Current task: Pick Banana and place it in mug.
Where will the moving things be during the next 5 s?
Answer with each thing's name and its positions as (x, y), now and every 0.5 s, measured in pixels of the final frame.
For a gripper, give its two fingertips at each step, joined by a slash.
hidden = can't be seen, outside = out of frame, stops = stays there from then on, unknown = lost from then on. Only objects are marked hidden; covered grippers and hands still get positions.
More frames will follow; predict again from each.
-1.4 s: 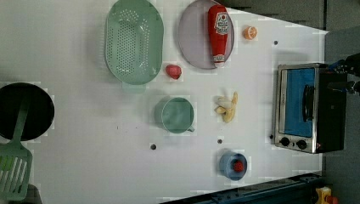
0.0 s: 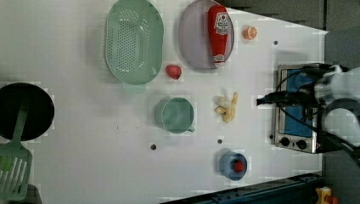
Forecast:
peeled yellow toy banana: (227, 108) (227, 108) (227, 108) (237, 105) (254, 99) (310, 98) (291, 104) (234, 115) (201, 108) (191, 117) (174, 111)
black robot gripper: (257, 103)/(258, 100) (237, 103)/(236, 100) (227, 111)/(226, 109) (233, 112)/(232, 110) (249, 106)/(248, 104) (303, 106)/(302, 103) (282, 112)/(281, 109) (226, 122)/(225, 119) (194, 114)/(193, 112) (187, 121)/(186, 119) (195, 106)/(197, 104)

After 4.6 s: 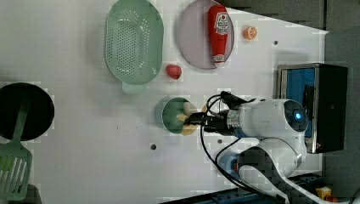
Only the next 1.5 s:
peeled yellow toy banana: (190, 118) (174, 111) stops
black robot gripper: (186, 122)/(185, 119) (204, 104)/(207, 104) (279, 86)/(288, 103) (331, 92)/(344, 117)

